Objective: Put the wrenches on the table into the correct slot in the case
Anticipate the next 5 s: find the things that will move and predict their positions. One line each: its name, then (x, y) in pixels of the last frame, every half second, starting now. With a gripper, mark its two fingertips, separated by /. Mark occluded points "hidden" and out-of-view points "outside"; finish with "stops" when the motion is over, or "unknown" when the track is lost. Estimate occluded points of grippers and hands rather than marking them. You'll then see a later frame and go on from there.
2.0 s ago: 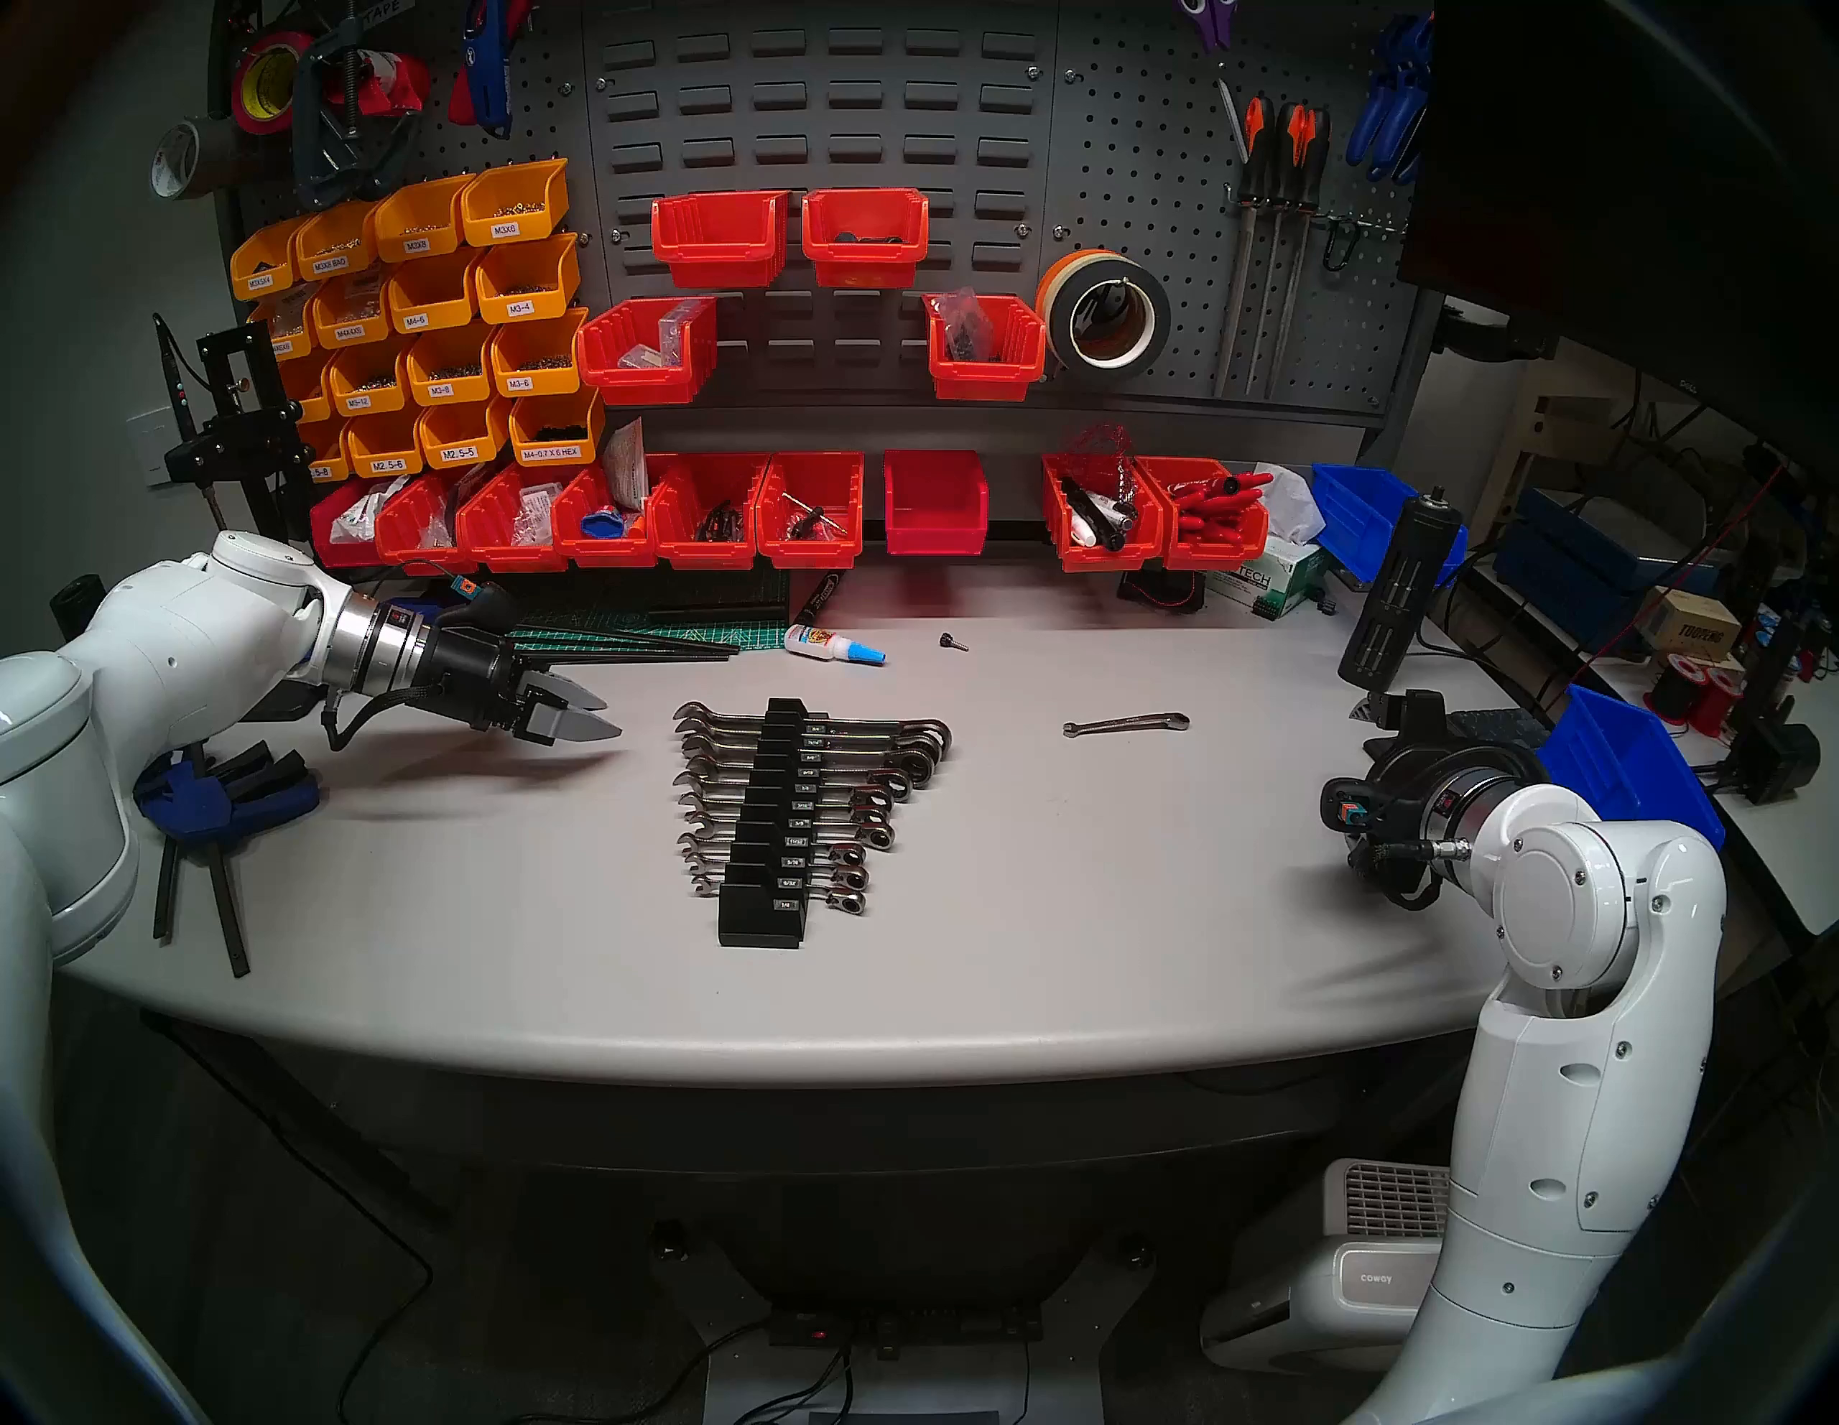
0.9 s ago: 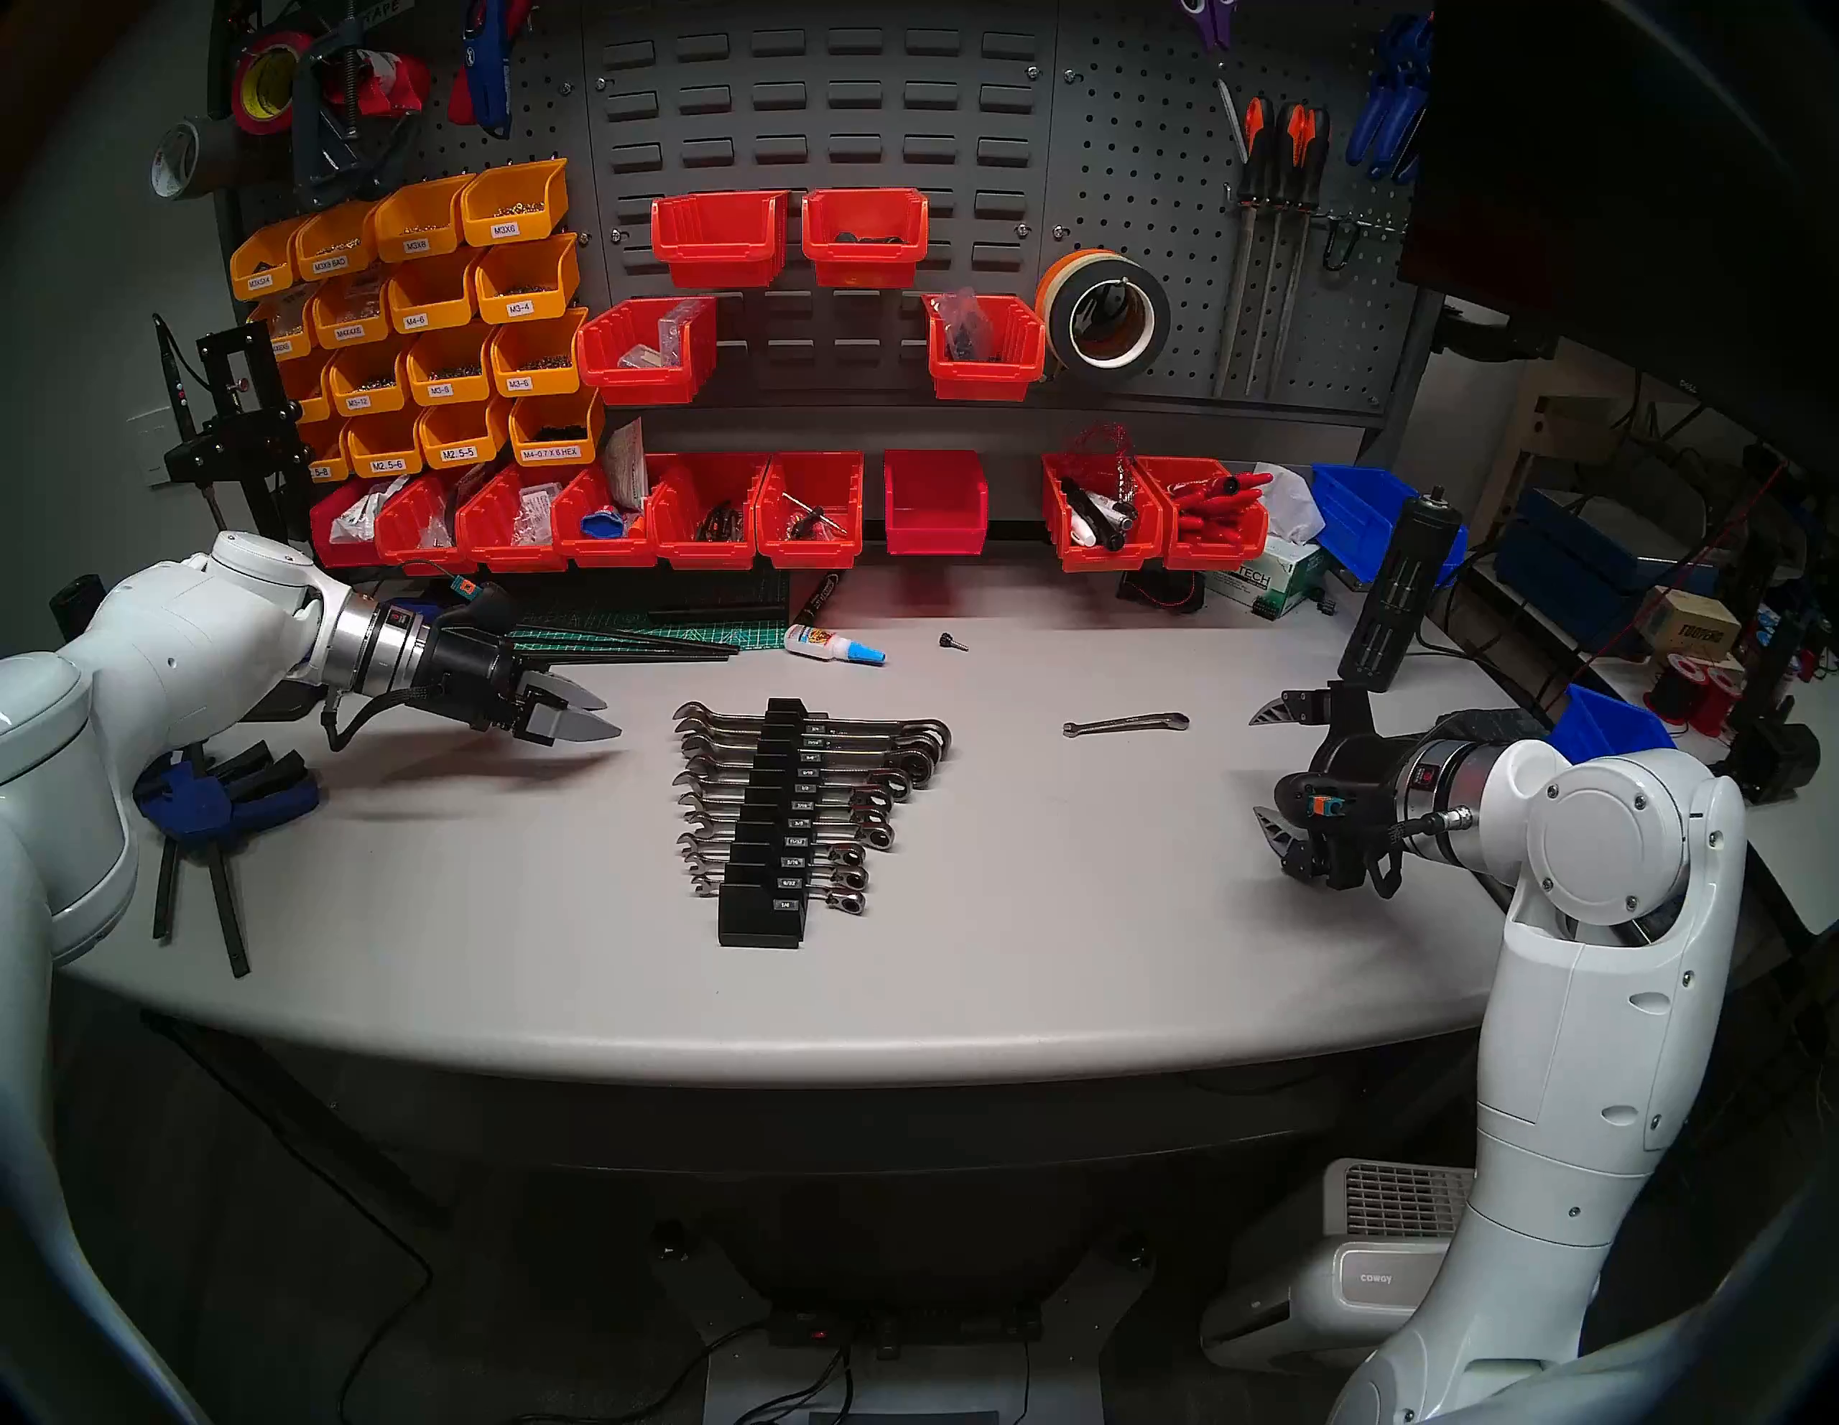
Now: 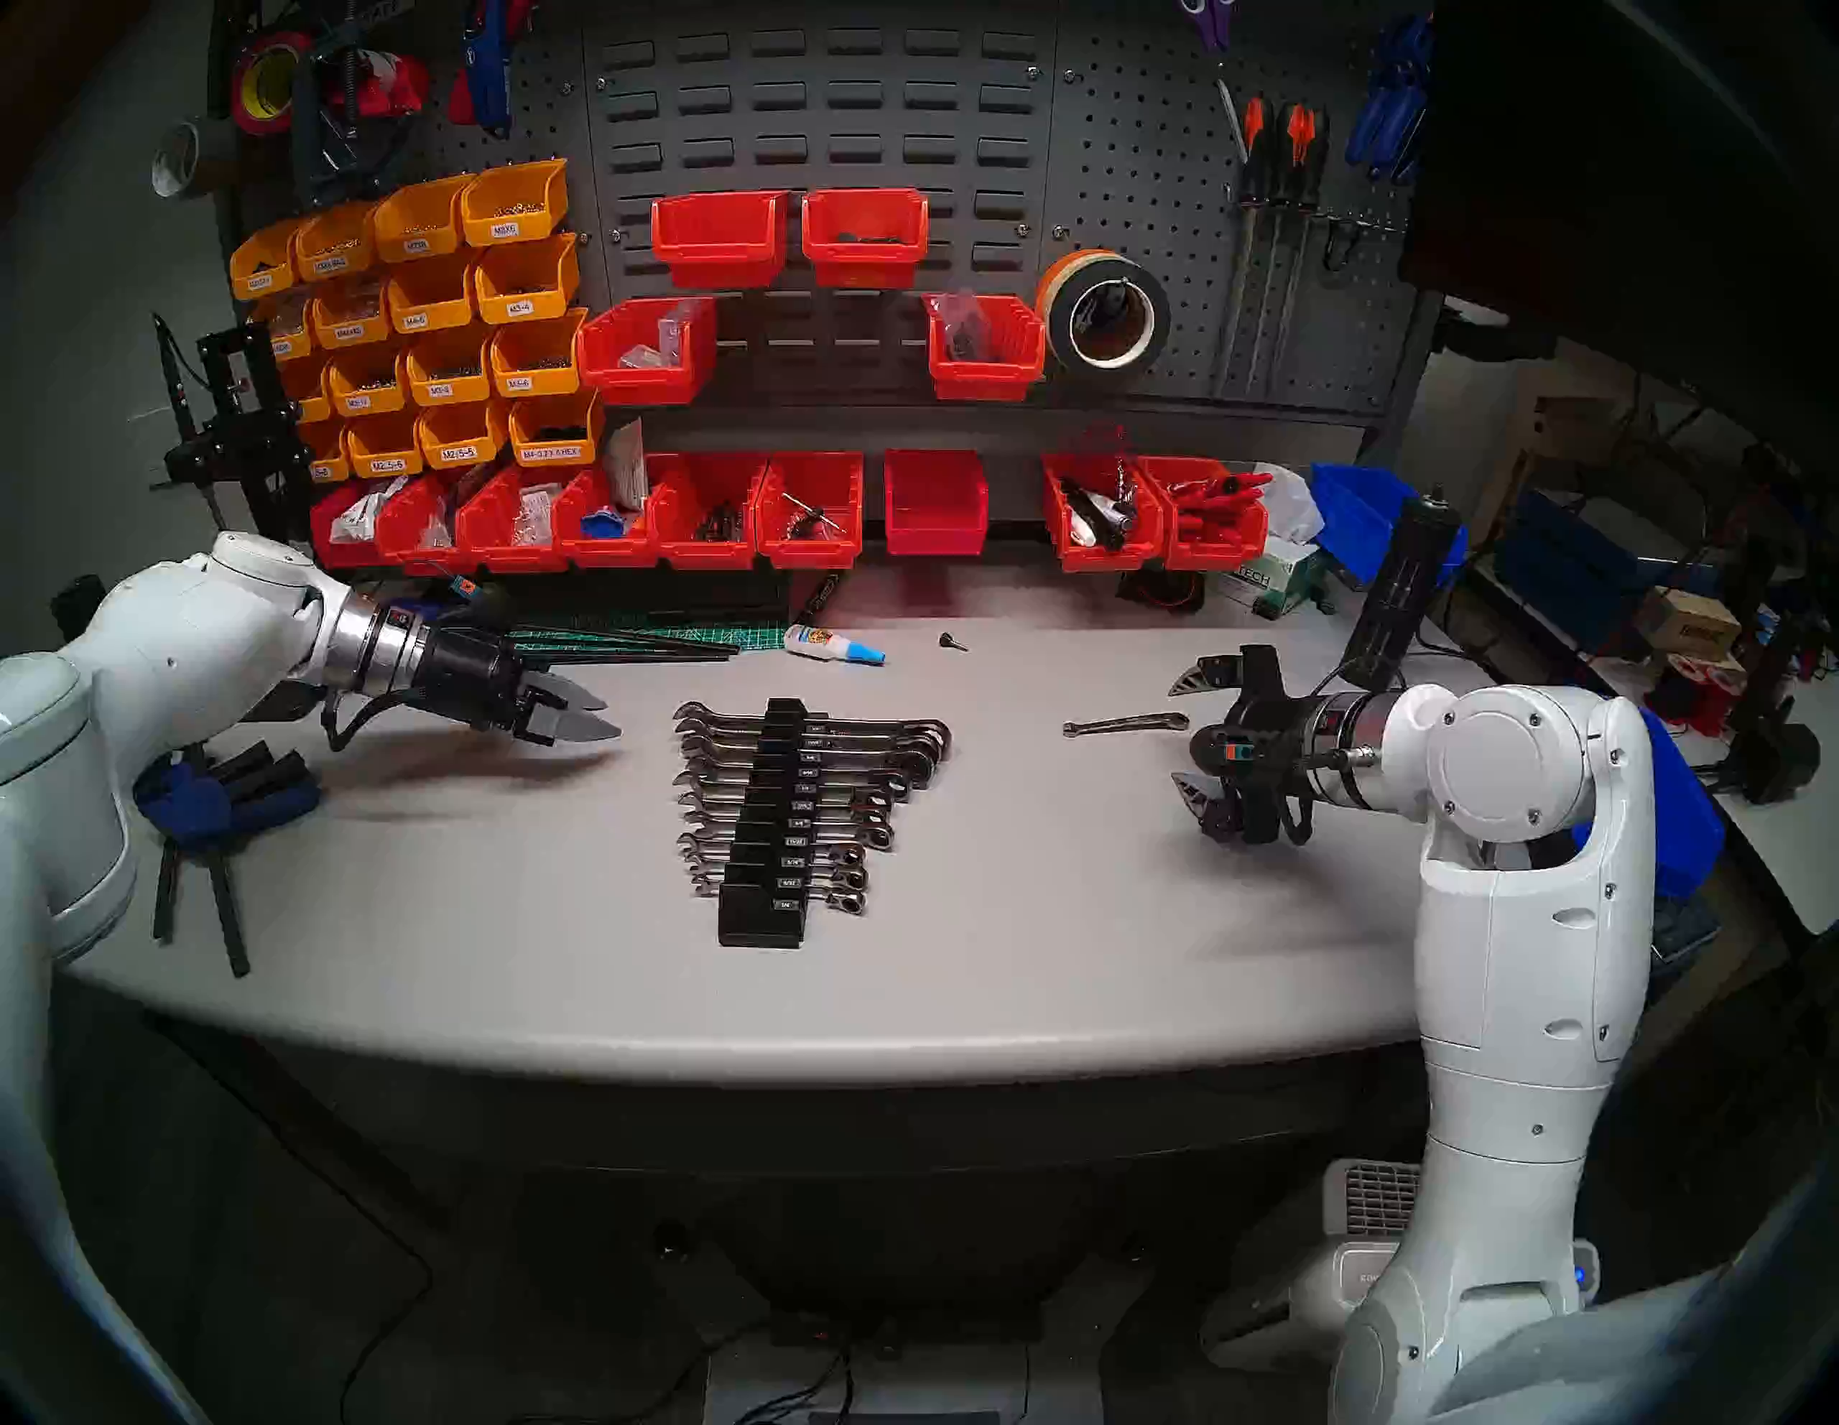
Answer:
robot's right gripper: (1210, 701)/(1210, 791) (1213, 686)/(1209, 773) (1216, 665)/(1215, 744) (1196, 656)/(1202, 733) (1190, 651)/(1199, 728) (1168, 652)/(1181, 733) (1167, 654)/(1174, 734) (1171, 646)/(1175, 723) stops

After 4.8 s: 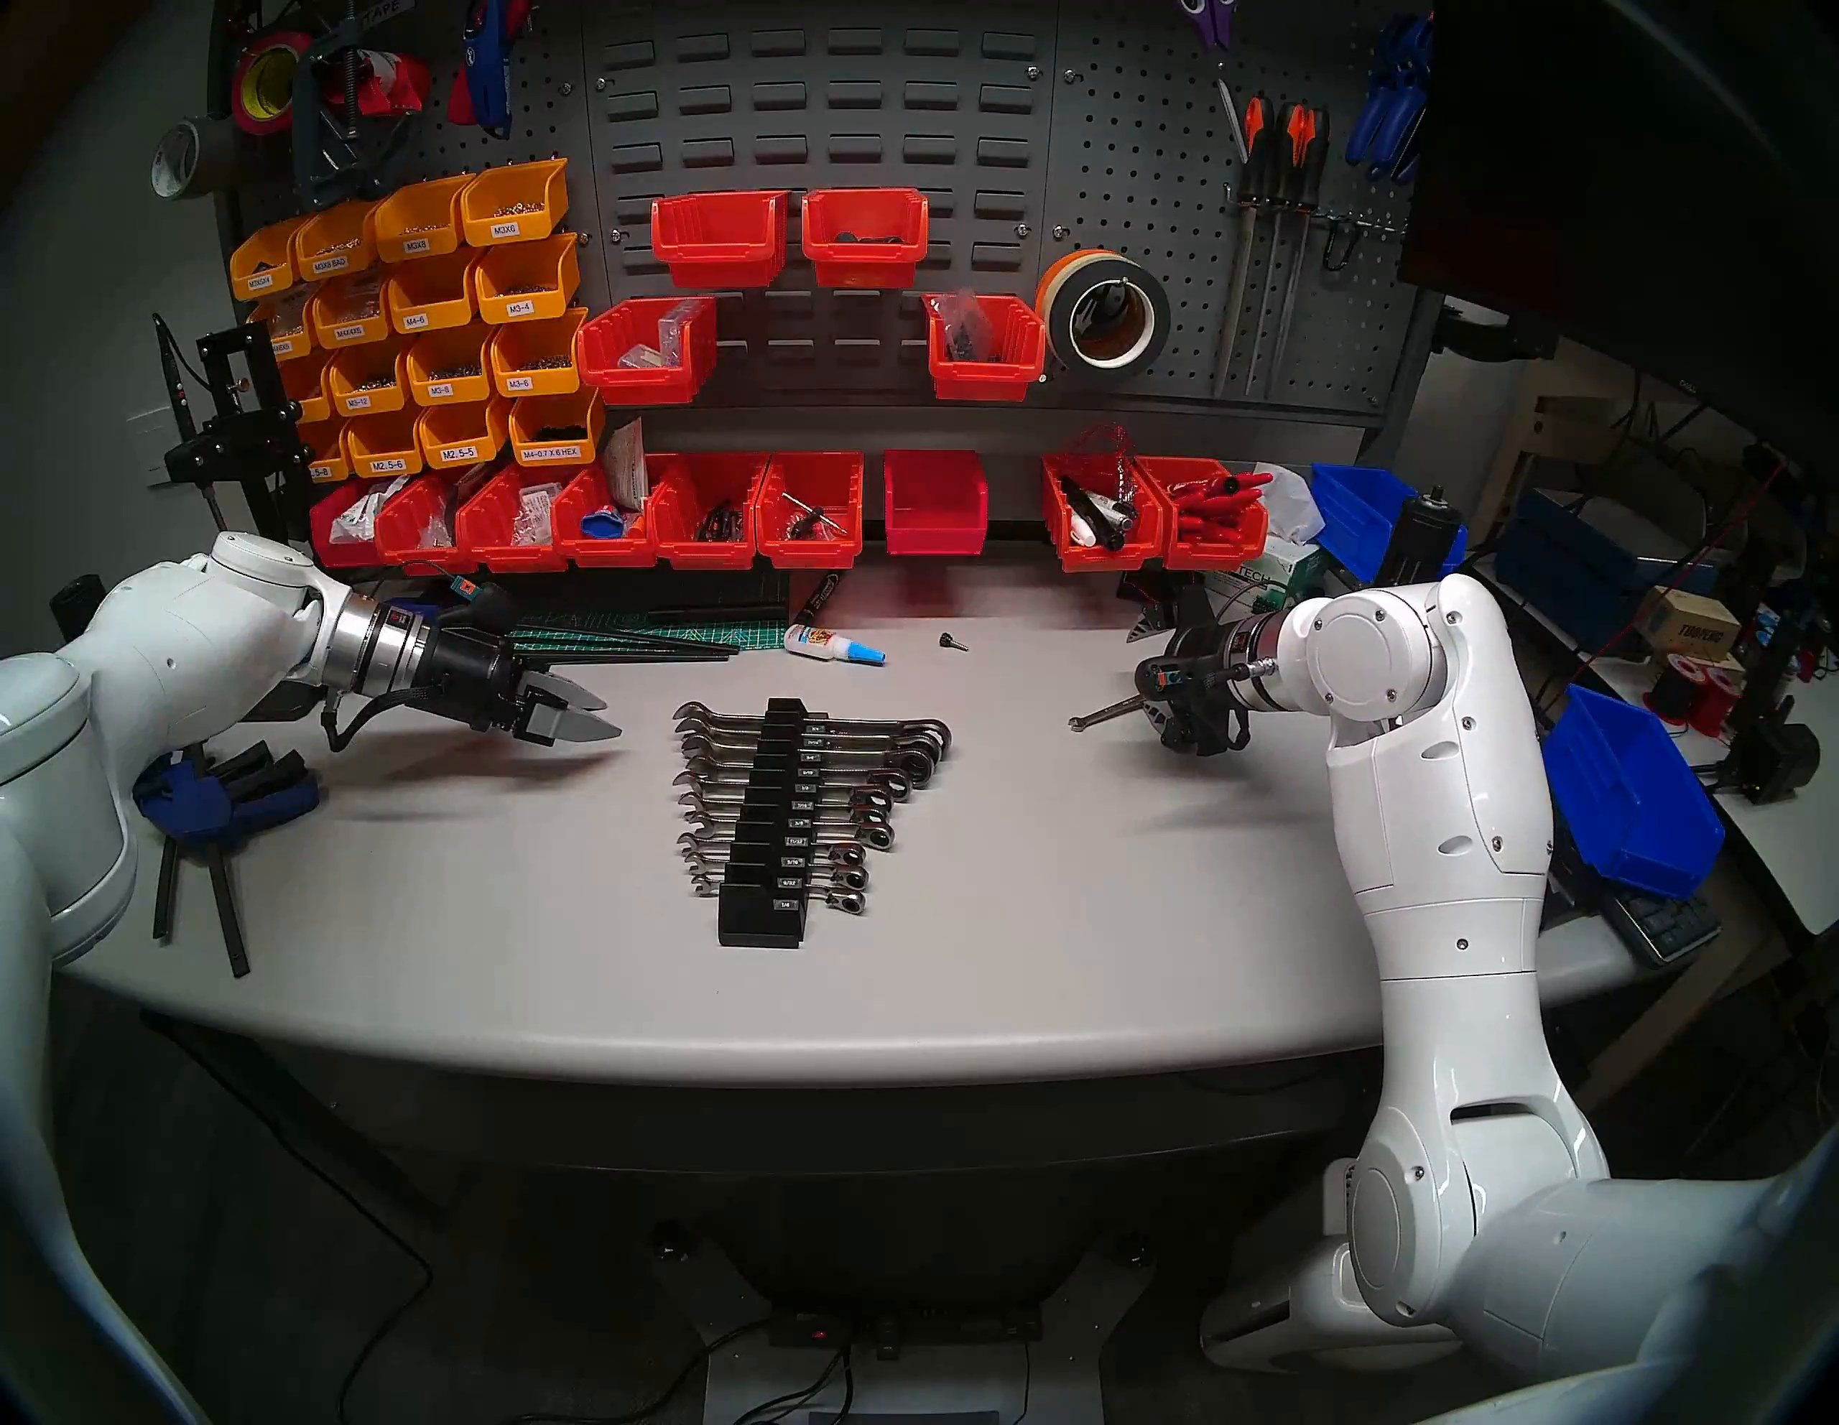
small silver combination wrench: (1126, 707) (1126, 707) (1126, 704) (1129, 701) (1139, 704) (1147, 707) (1151, 709) (1141, 668) (1106, 653) (1045, 677) (980, 704)
robot's right gripper: (1160, 643)/(1170, 714) (1159, 643)/(1170, 714) (1160, 666)/(1168, 715) (1162, 673)/(1170, 716) (1167, 693)/(1168, 696) (1196, 703)/(1196, 705) (1203, 709)/(1203, 711) (1190, 661)/(1190, 663) (1158, 643)/(1158, 646) (1100, 664)/(1101, 667) (1039, 692)/(1039, 694)

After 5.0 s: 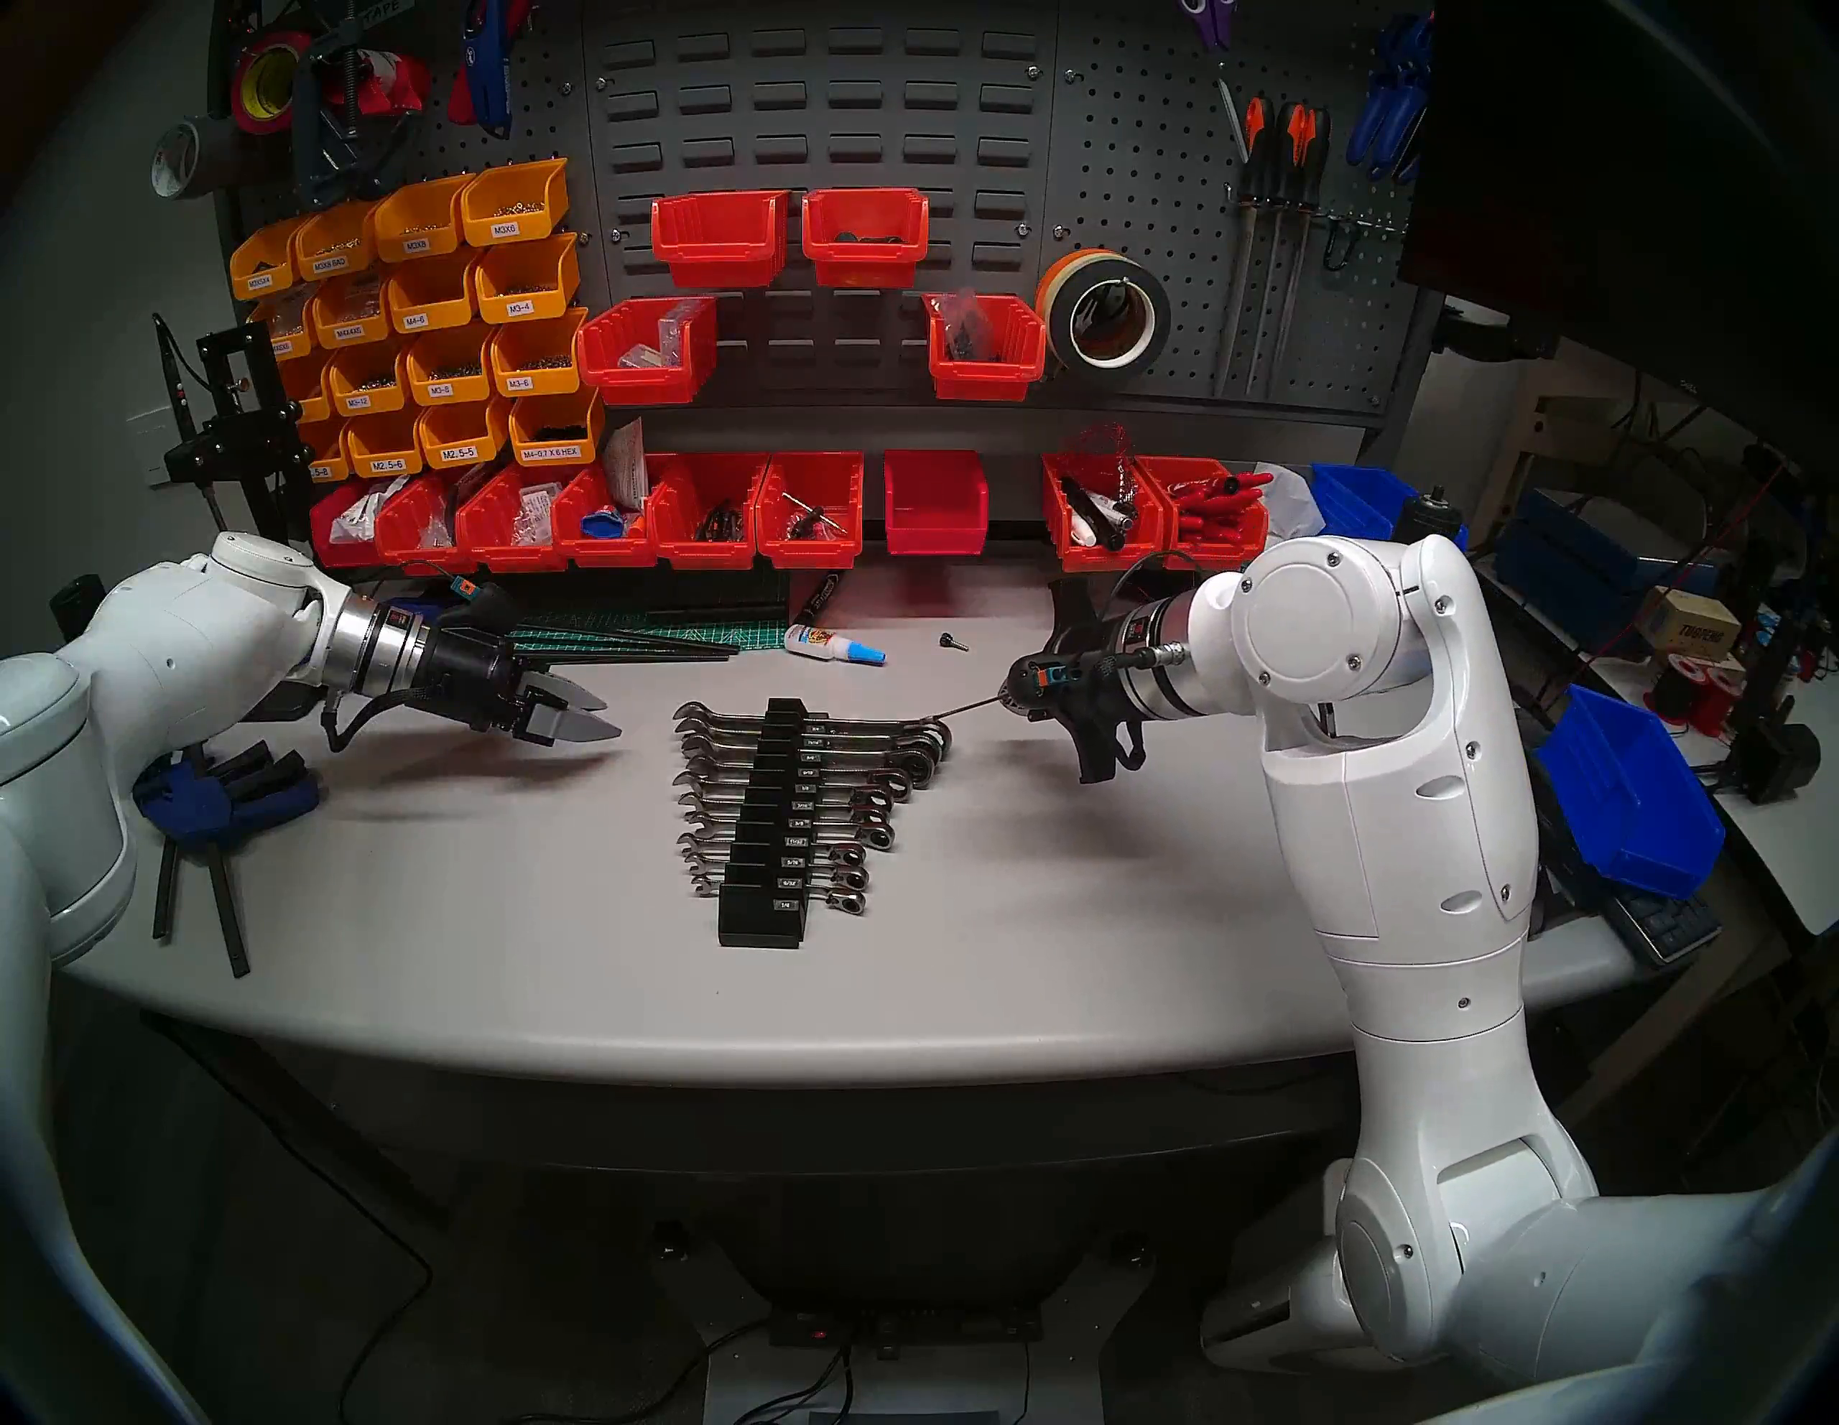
small silver combination wrench: (980, 704) (954, 690) (911, 687) (859, 718) (822, 776) (842, 778) (862, 780) (882, 781) (928, 786) (964, 824) (980, 826)
robot's right gripper: (1039, 692)/(1039, 694) (1010, 677)/(1011, 680) (972, 677)/(972, 680) (917, 706)/(917, 709) (878, 754)/(879, 757) (897, 716)/(897, 719) (911, 696)/(911, 699) (935, 775)/(934, 778) (977, 793)/(977, 795) (1032, 801)/(1032, 804) (1047, 810)/(1048, 813)

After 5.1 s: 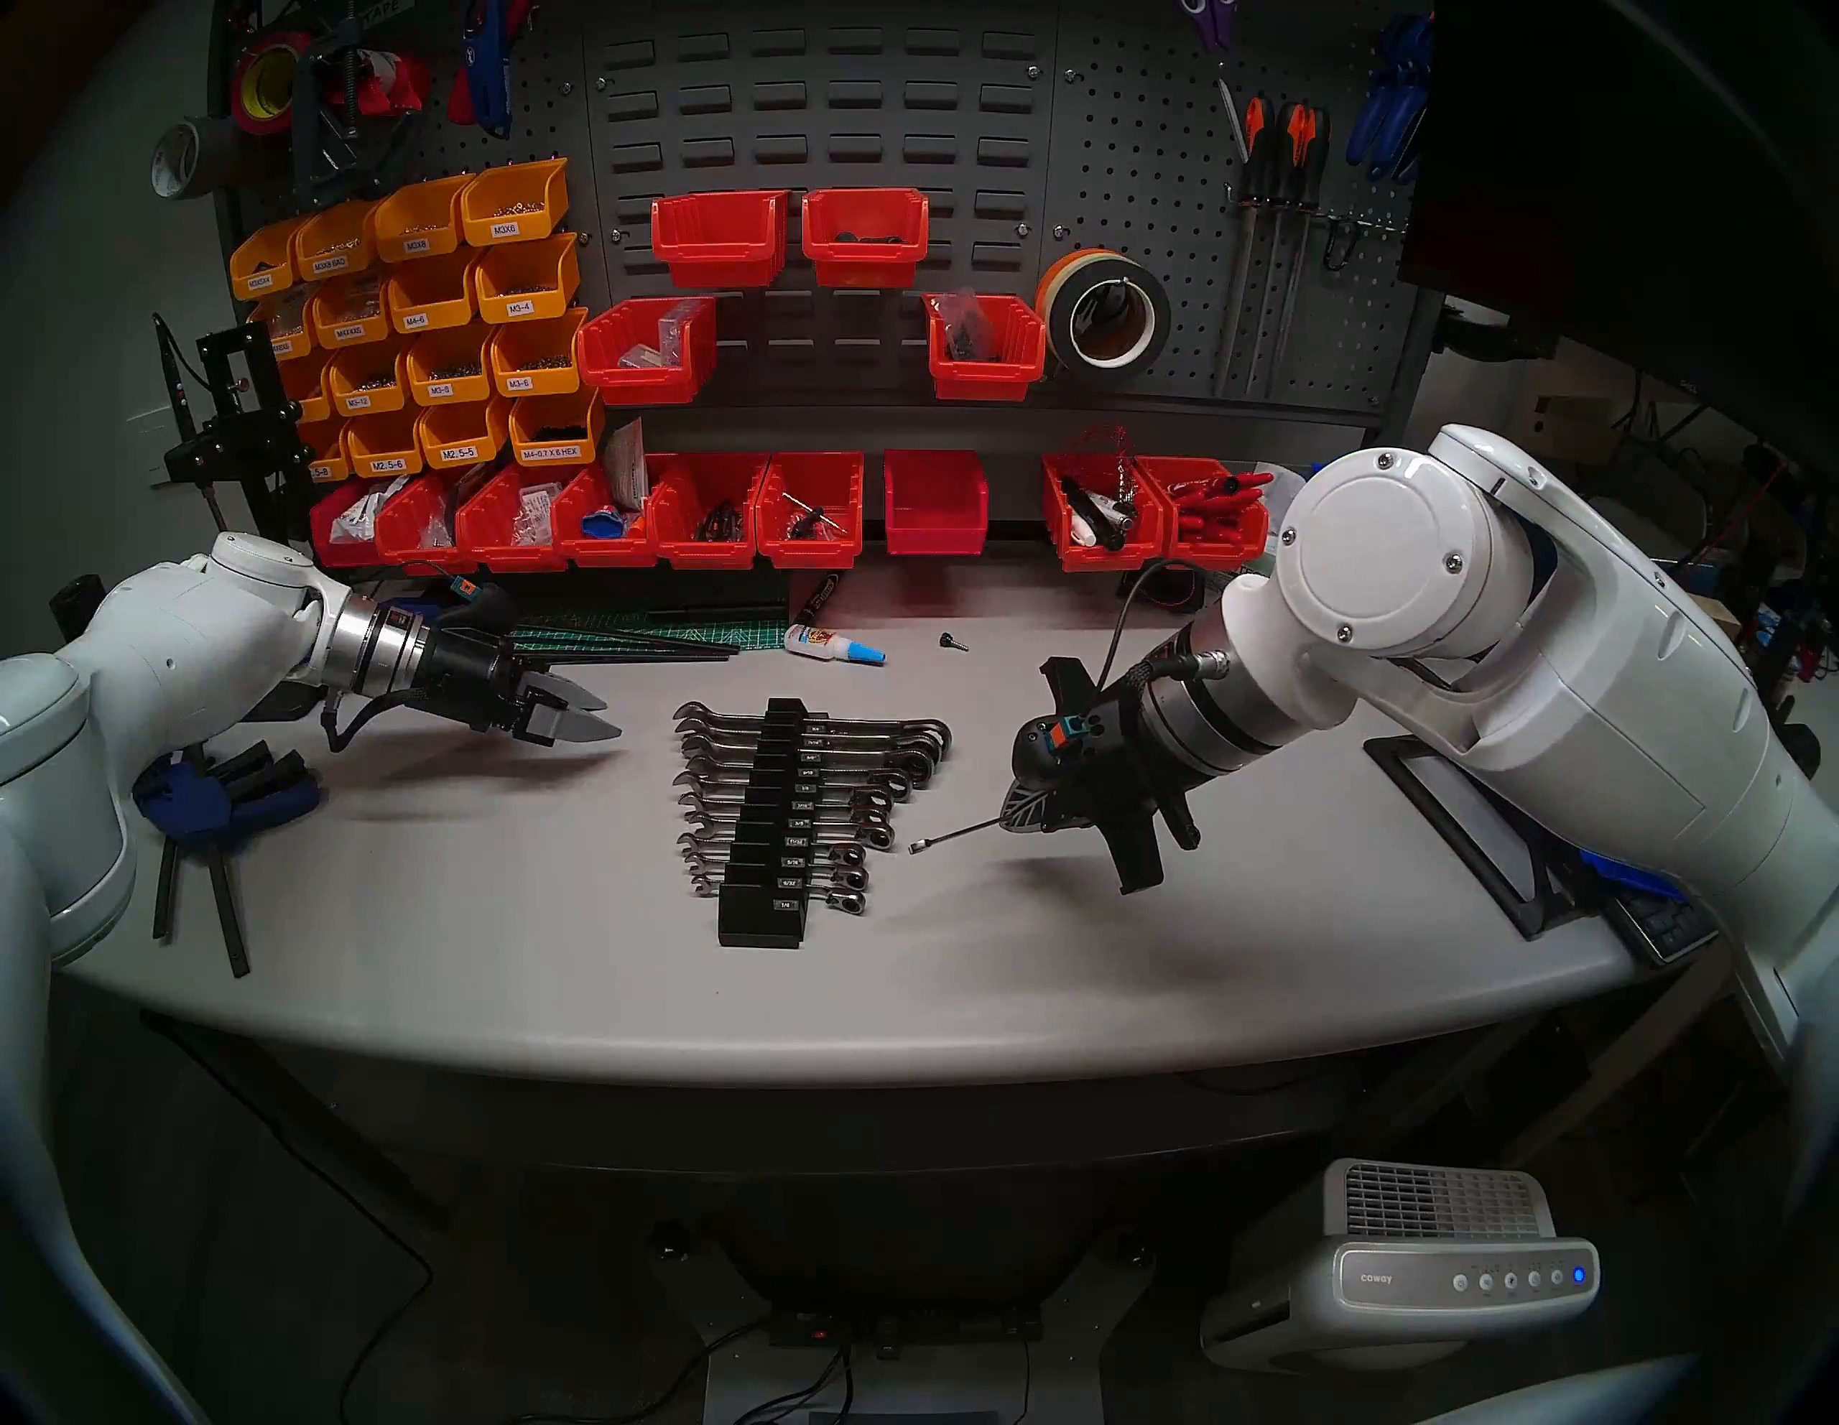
small silver combination wrench: (983, 825) (980, 817) (971, 819) (933, 811) (872, 815) (823, 823) (815, 827) (830, 864) (838, 883) (867, 884) (902, 883)
robot's right gripper: (1047, 804)/(1048, 807) (1047, 788)/(1049, 791) (1039, 794)/(1040, 797) (1004, 784)/(1005, 787) (926, 787)/(927, 790) (871, 802)/(871, 805) (861, 811)/(861, 814) (897, 837)/(897, 840) (912, 863)/(912, 866) (931, 853)/(931, 856) (973, 869)/(974, 872)

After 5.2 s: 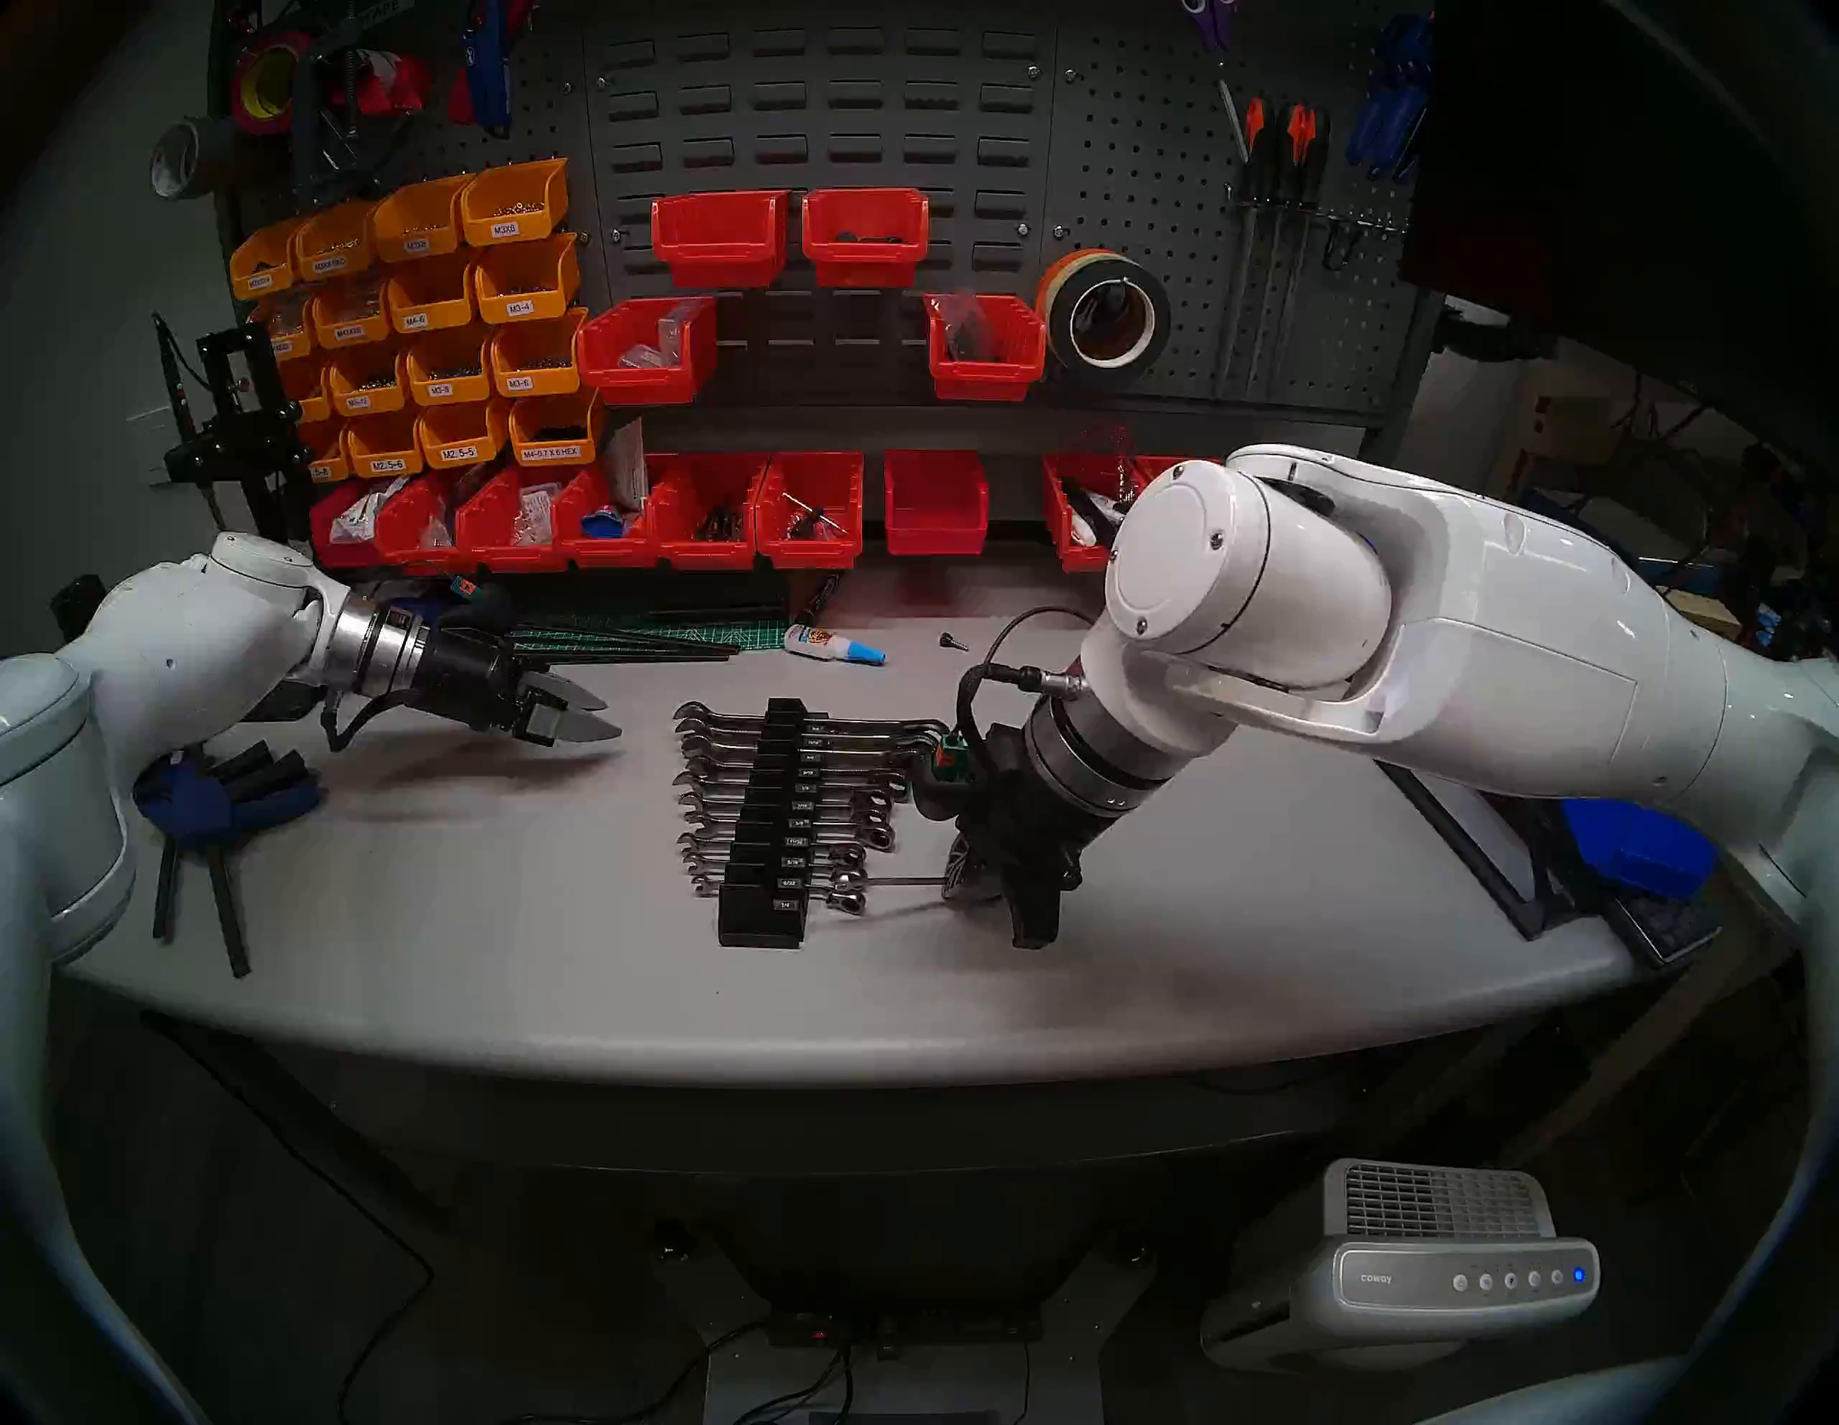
small silver combination wrench: (917, 882) (925, 871) (933, 859) (942, 850) stops
robot's right gripper: (980, 867)/(980, 870) (995, 860)/(995, 863) (997, 855)/(998, 857) (1005, 840)/(1005, 843) stops

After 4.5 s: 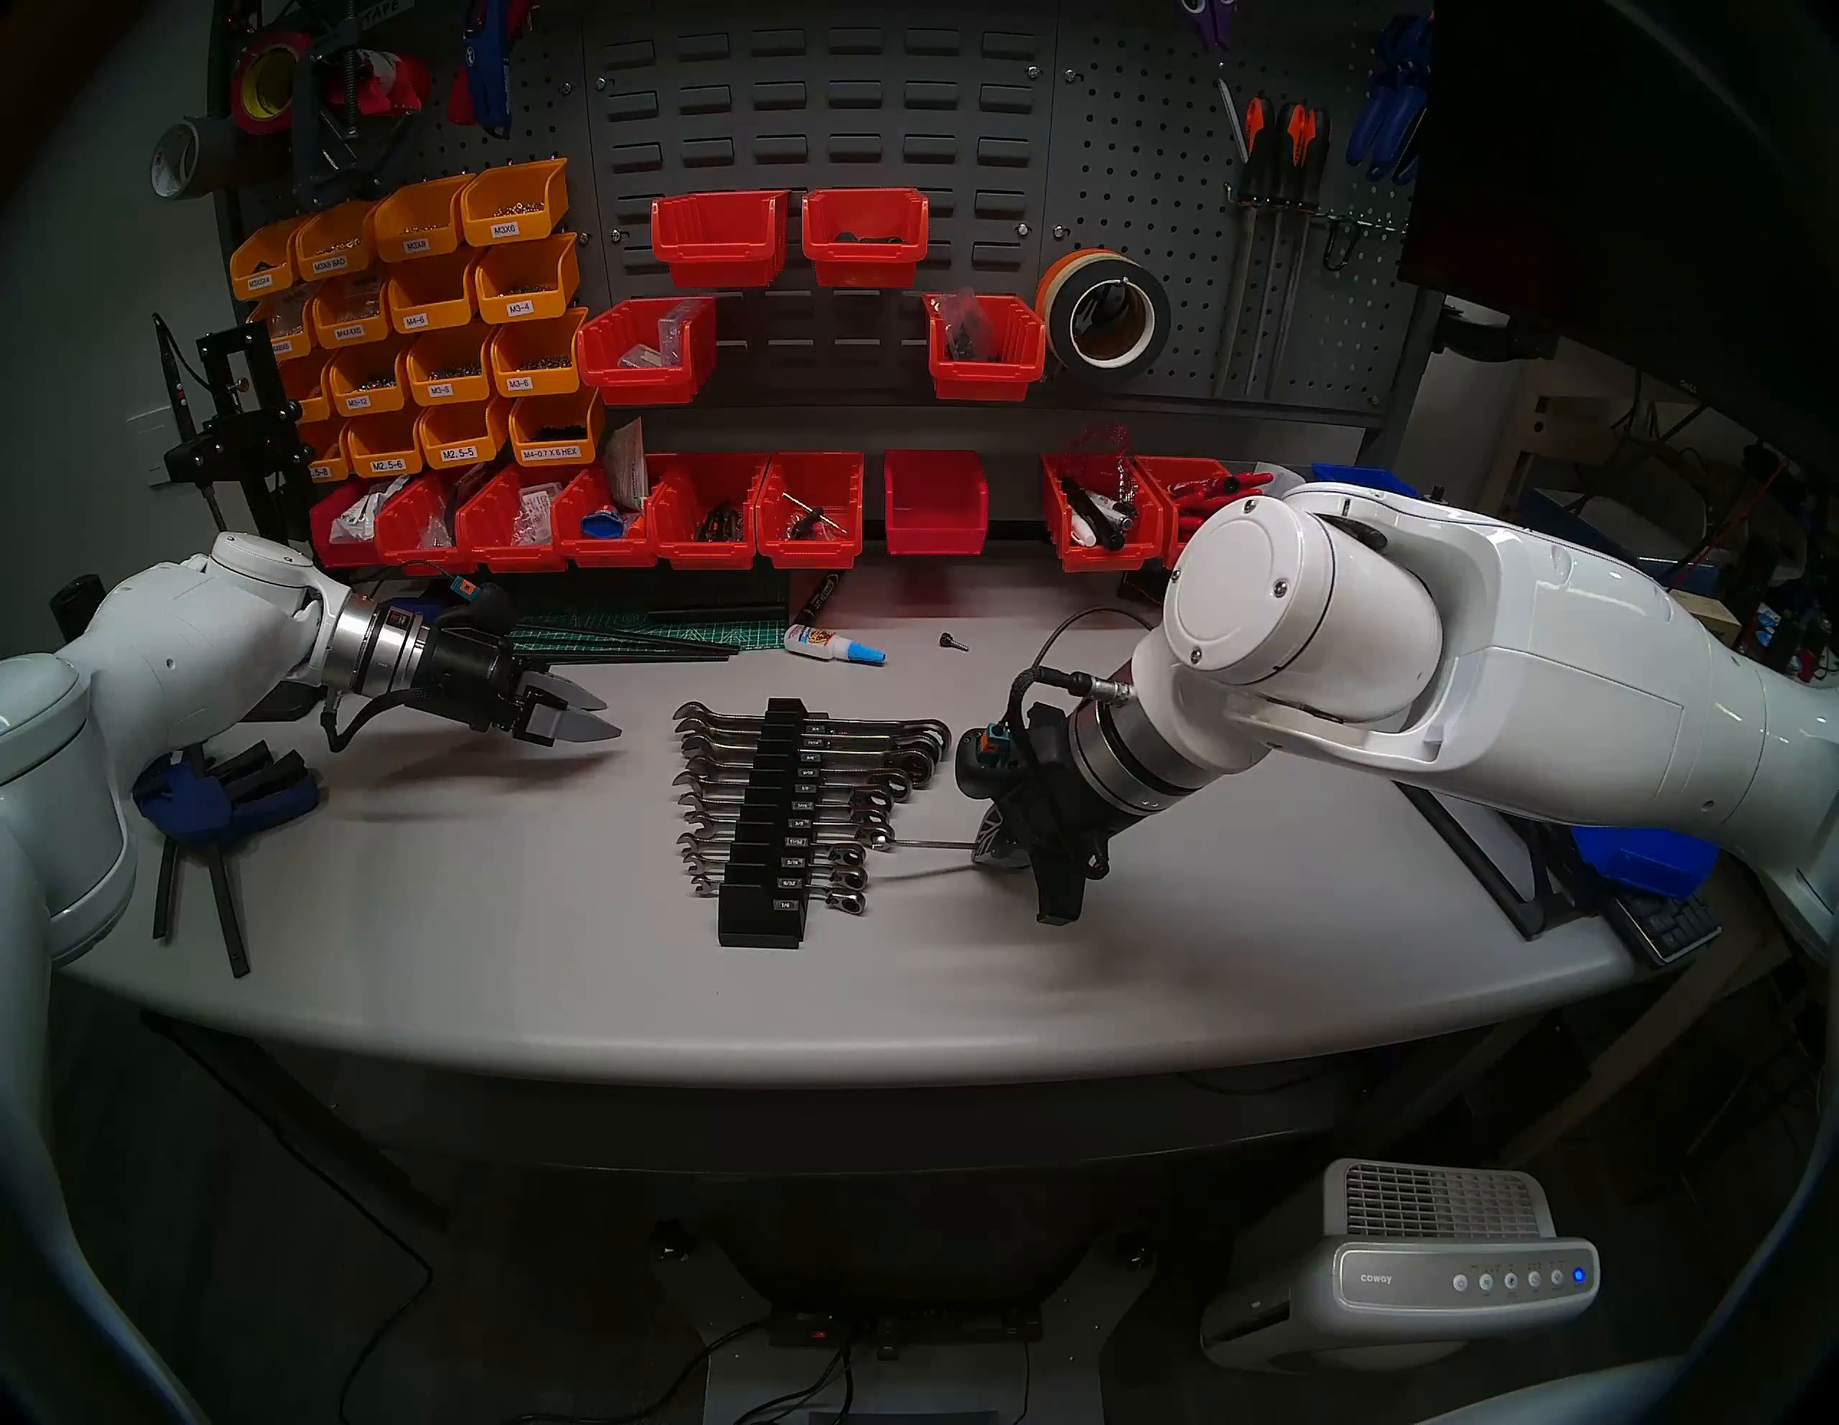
small silver combination wrench: (948, 845) (947, 845) (946, 845) (942, 843) (936, 750) (913, 611) (857, 628) (793, 675) (756, 744) (761, 798) (762, 807)
robot's right gripper: (1011, 838)/(1011, 840) (1010, 837)/(1010, 840) (1009, 833)/(1009, 836) (1005, 828)/(1006, 831) (1010, 774)/(1011, 776) (991, 578)/(991, 581) (934, 617)/(935, 620) (883, 648)/(884, 651) (844, 702)/(845, 705) (857, 762)/(858, 765) (847, 767)/(849, 769)

